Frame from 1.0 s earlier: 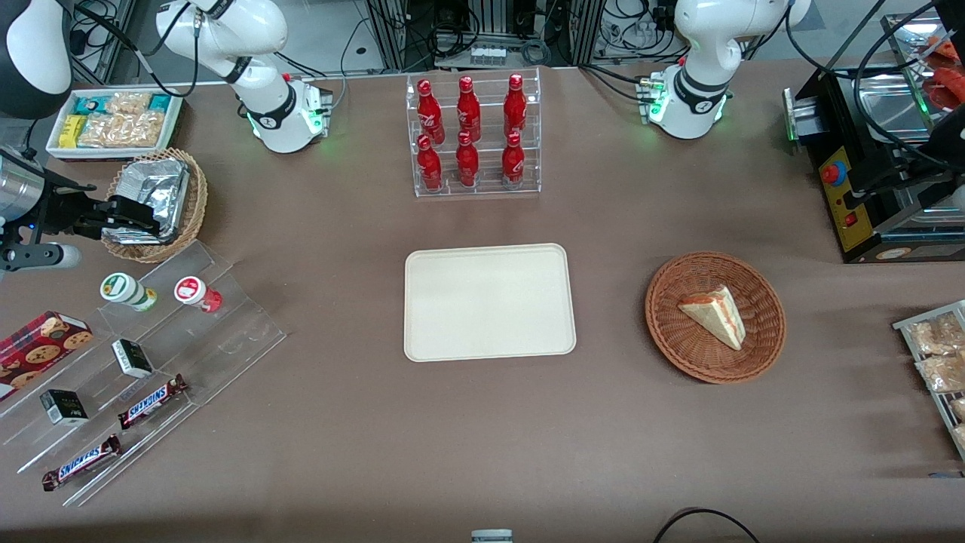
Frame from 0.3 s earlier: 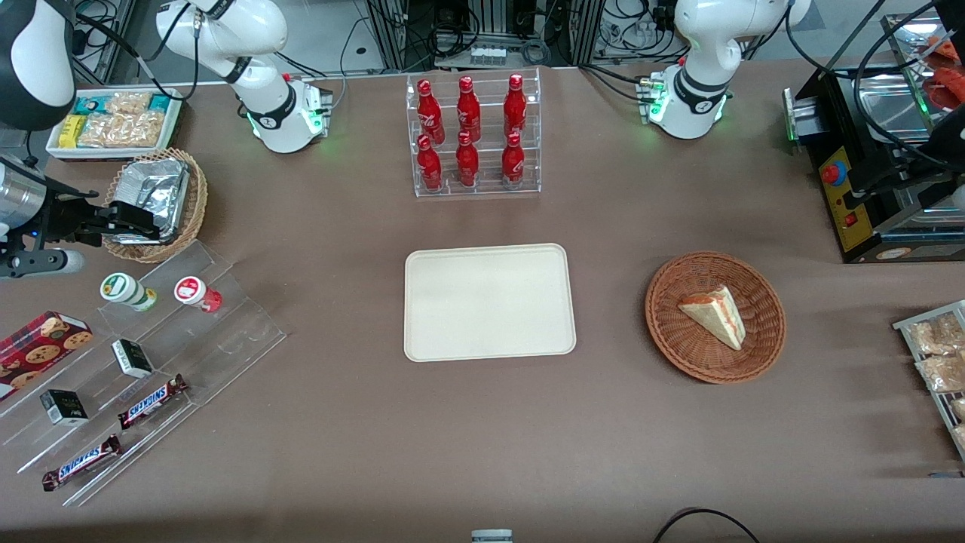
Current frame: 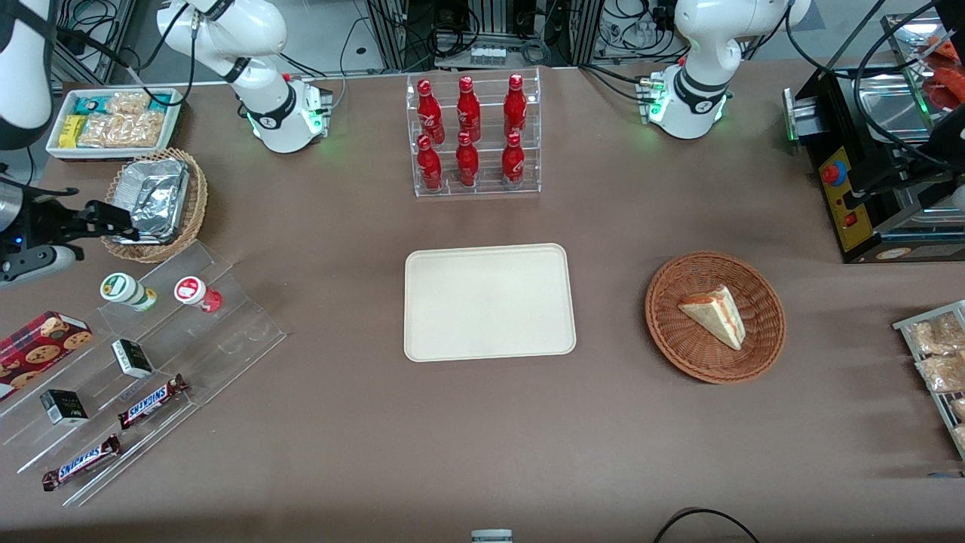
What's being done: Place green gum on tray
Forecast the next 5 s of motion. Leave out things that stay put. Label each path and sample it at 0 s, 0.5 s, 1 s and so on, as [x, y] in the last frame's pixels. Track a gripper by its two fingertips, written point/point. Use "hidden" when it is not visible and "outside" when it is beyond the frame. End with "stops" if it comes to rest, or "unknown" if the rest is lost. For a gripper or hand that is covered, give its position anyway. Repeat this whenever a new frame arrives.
green gum bottle: [128, 291] [128, 291] [128, 291] [128, 291] [128, 291] [128, 291] [133, 288] [181, 287] [273, 292] [366, 296] [441, 299]
gripper: [88, 253]/[139, 237] [81, 282]/[127, 252] [78, 298]/[121, 265] [86, 301]/[127, 270] [97, 304]/[137, 274] [107, 300]/[139, 276] [110, 297]/[134, 278] [144, 284]/[170, 267] [230, 276]/[257, 265] [339, 283]/[366, 280] [425, 295]/[451, 298]

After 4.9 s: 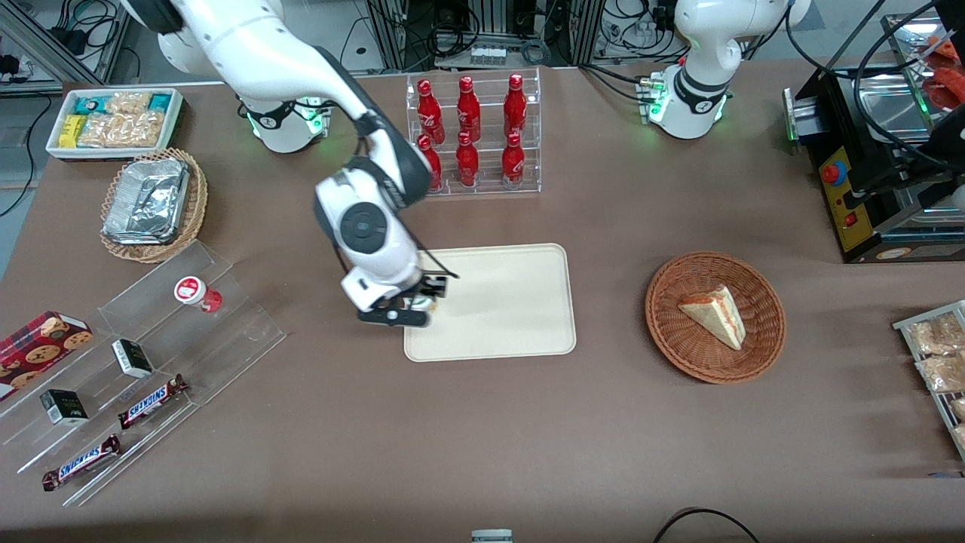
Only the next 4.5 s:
green gum bottle: [428, 300] [471, 297] stops
gripper: [407, 295]/[432, 296] [455, 293]/[479, 297] [465, 295]/[488, 298] [457, 296]/[495, 300] [459, 297]/[498, 301] [449, 296]/[489, 299] [430, 275]/[474, 277] [404, 280]/[449, 283] [342, 287]/[389, 293] [251, 276]/[299, 283]

